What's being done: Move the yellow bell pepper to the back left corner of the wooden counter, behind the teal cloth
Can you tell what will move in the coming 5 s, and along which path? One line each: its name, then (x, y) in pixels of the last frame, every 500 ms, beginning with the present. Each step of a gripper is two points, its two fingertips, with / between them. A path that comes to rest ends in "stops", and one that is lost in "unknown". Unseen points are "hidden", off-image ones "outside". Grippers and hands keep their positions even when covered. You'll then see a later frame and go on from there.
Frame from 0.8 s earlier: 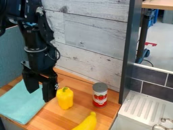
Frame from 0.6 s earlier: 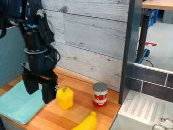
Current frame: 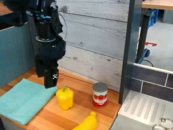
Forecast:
yellow bell pepper: (65, 98) (65, 98) (65, 98) (65, 98) (65, 100) (63, 98) (56, 85) (50, 71) (47, 66) (49, 72) (49, 74)
black robot gripper: (50, 87)/(43, 76) (54, 91)/(53, 79) (56, 94)/(59, 82) (61, 97)/(64, 85) (64, 95)/(65, 89) (63, 91)/(64, 88) (57, 78)/(58, 75) (51, 65)/(52, 62) (47, 59)/(48, 57) (49, 65)/(50, 63) (49, 68)/(49, 64)

